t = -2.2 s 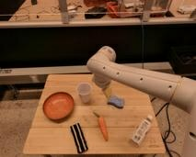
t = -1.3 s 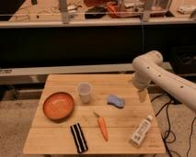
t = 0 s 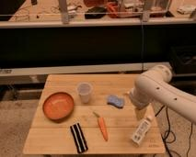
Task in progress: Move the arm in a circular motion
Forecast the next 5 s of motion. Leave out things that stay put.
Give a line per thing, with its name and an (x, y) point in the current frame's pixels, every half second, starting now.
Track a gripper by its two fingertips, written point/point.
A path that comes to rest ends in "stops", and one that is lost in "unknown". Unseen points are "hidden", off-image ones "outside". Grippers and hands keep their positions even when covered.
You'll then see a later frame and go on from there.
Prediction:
robot's right gripper: (137, 120)/(123, 98) (114, 118)/(99, 98) (101, 109)/(88, 91) (112, 99)/(99, 82) (132, 97)/(121, 80) (149, 105)/(138, 87) (151, 116)/(139, 95) (131, 120)/(119, 99) (108, 117)/(94, 97) (103, 104)/(88, 88) (113, 88)/(98, 76)

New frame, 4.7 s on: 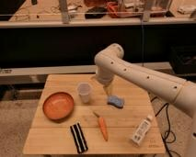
robot's right gripper: (106, 98)/(91, 83) (119, 86)/(105, 74) (135, 89)/(121, 76) (146, 105)/(133, 89) (147, 118)/(134, 99) (126, 117)/(112, 98) (105, 113)/(89, 97) (90, 97)/(75, 86) (95, 92)/(81, 81) (114, 94)/(102, 81) (133, 98)/(121, 83)

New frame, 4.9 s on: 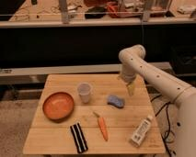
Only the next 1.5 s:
robot's right gripper: (129, 97)/(118, 83) (149, 106)/(137, 89) (153, 111)/(140, 94) (137, 116)/(124, 98)

